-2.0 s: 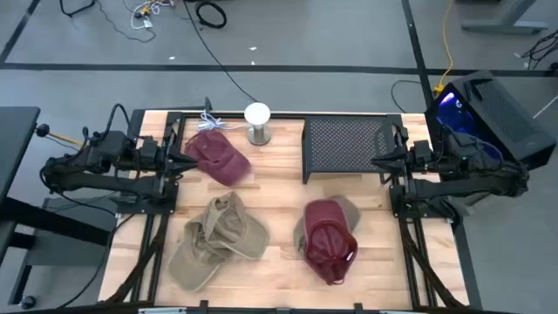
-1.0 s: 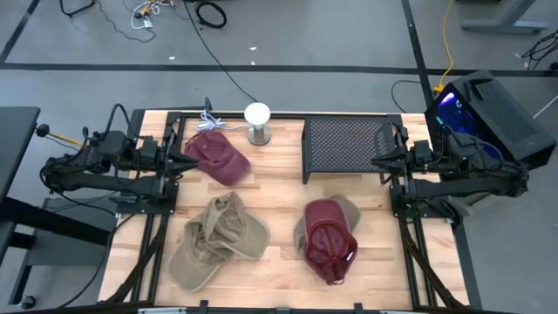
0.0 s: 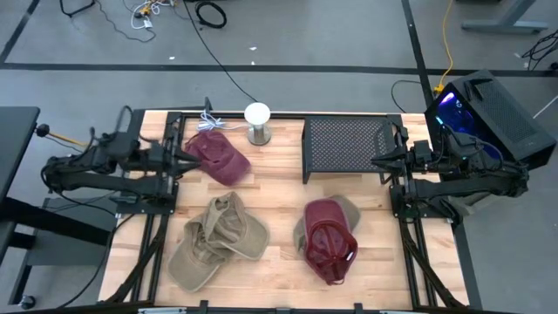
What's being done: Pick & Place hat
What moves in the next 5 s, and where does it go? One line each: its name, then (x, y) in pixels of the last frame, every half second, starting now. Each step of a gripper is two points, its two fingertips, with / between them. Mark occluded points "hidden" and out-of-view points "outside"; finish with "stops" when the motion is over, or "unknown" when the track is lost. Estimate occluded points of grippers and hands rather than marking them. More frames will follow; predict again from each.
tan baseball cap: (235, 227) (235, 227) (235, 227) (235, 227) (235, 227) (235, 227) (241, 217) (246, 208) (251, 199) (259, 198) (275, 205)
left gripper: (201, 160)/(201, 164) (237, 170)/(237, 173) (239, 180)/(235, 181) (235, 210)/(224, 215) (234, 212)/(217, 219) (233, 210)/(217, 217) (236, 200)/(225, 206) (239, 190)/(232, 194) (242, 180)/(240, 182) (259, 181)/(258, 184) (281, 186)/(280, 188)

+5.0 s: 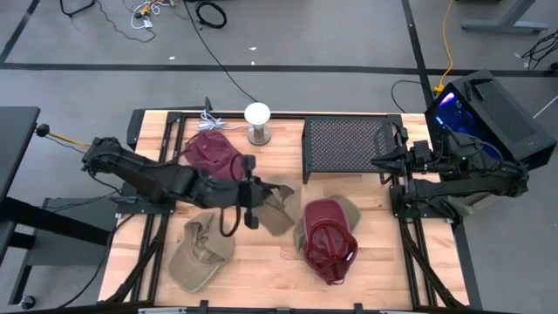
tan baseball cap: (275, 205) (290, 219) (291, 201) (271, 202) (266, 191) (270, 195) (274, 193) (280, 191) (286, 182) (294, 172) (297, 172)
left gripper: (281, 186)/(280, 188) (293, 191)/(292, 194) (290, 178)/(289, 181) (267, 169)/(266, 173) (264, 162)/(263, 166) (271, 162)/(270, 165) (272, 159)/(269, 168) (273, 157)/(266, 172) (279, 156)/(275, 173) (287, 156)/(288, 173) (293, 158)/(296, 174)
right gripper: (371, 160)/(371, 162) (371, 160)/(371, 162) (376, 155)/(376, 158) (320, 163)/(320, 166) (297, 170)/(298, 178) (298, 162)/(301, 187) (299, 173)/(301, 190) (300, 188)/(300, 193) (303, 183)/(303, 187) (308, 174)/(307, 178) (309, 170)/(308, 174)

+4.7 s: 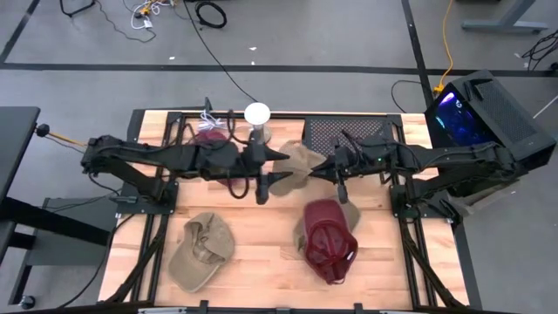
tan baseball cap: (296, 167) (297, 175) (297, 182) (292, 189) (284, 196) (282, 200) (294, 204) (311, 183) (325, 151) (337, 137) (330, 136)
left gripper: (290, 156)/(293, 173) (295, 159)/(298, 174) (300, 161)/(302, 176) (297, 169)/(298, 179) (289, 180)/(288, 184) (287, 182)/(285, 185) (287, 178)/(285, 184) (286, 174)/(285, 182) (285, 173)/(284, 183) (285, 178)/(284, 188) (287, 172)/(286, 183)
right gripper: (310, 170)/(309, 174) (309, 170)/(308, 174) (308, 169)/(307, 174) (305, 168)/(306, 177) (301, 167)/(303, 184) (303, 174)/(303, 191) (312, 190)/(310, 200) (324, 174)/(322, 179) (335, 137)/(336, 140) (344, 116)/(345, 119) (341, 127)/(341, 129)

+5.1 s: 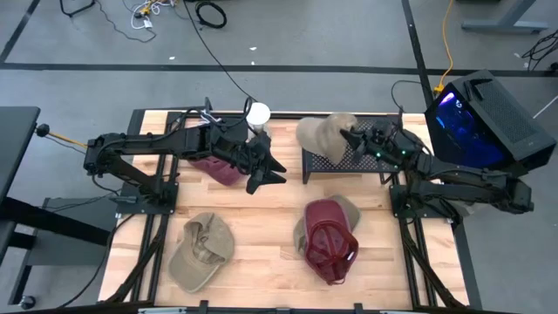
left gripper: (287, 170)/(286, 181) (287, 170)/(286, 181) (287, 170)/(286, 181) (288, 170)/(287, 181) (288, 170)/(288, 179) (289, 170)/(289, 180) (277, 175)/(278, 185) (255, 169)/(252, 178) (237, 156)/(228, 165) (228, 146)/(219, 155) (224, 145)/(215, 153)
right gripper: (340, 130)/(340, 133) (337, 137)/(337, 140) (344, 142)/(339, 148) (352, 146)/(340, 156) (356, 150)/(346, 160) (353, 161)/(349, 170) (355, 174)/(352, 180) (347, 174)/(348, 181) (337, 167)/(341, 179) (335, 165)/(340, 177) (335, 160)/(339, 173)

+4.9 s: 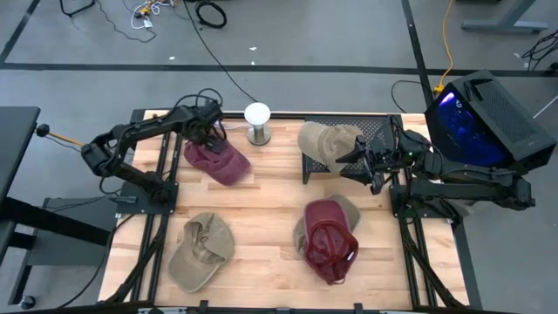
maroon baseball cap: (217, 157) (217, 157) (217, 157) (217, 159) (230, 165) (236, 162) (273, 171) (268, 158) (272, 158) (270, 156) (274, 153)
left gripper: (224, 145)/(215, 154) (223, 146)/(211, 153) (222, 147)/(210, 152) (219, 150)/(215, 152) (225, 147)/(222, 149) (238, 154)/(235, 157) (263, 153)/(262, 155) (272, 146)/(271, 148) stops
right gripper: (335, 160)/(339, 174) (334, 156)/(336, 170) (333, 153)/(334, 167) (332, 157)/(336, 171) (332, 157)/(336, 171) (332, 158)/(336, 173) (331, 158)/(336, 174) (308, 139)/(310, 158) (279, 133)/(284, 159) (273, 135)/(276, 156) (282, 140)/(280, 146)

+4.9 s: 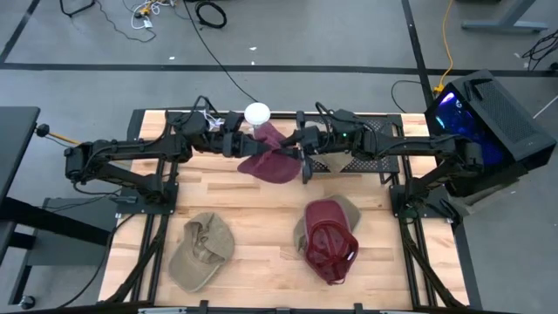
maroon baseball cap: (270, 156) (291, 140) (311, 124) (347, 103) (378, 105) (391, 116) (386, 112) (372, 110) (368, 121) (372, 130) (376, 132)
left gripper: (271, 147)/(270, 149) (271, 153)/(268, 158) (270, 160)/(265, 167) (272, 163)/(268, 172) (284, 158)/(282, 169) (294, 155)/(294, 166) (299, 157)/(298, 168) (301, 152)/(301, 163) (305, 141)/(305, 152) (307, 137)/(308, 149) (308, 138)/(309, 149)
right gripper: (278, 143)/(276, 150) (298, 127)/(297, 132) (319, 111)/(317, 114) (351, 91)/(349, 94) (375, 91)/(374, 93) (385, 102)/(383, 105) (382, 101)/(380, 103) (367, 100)/(365, 103) (362, 110)/(360, 113) (367, 117)/(365, 120) (374, 117)/(369, 122)

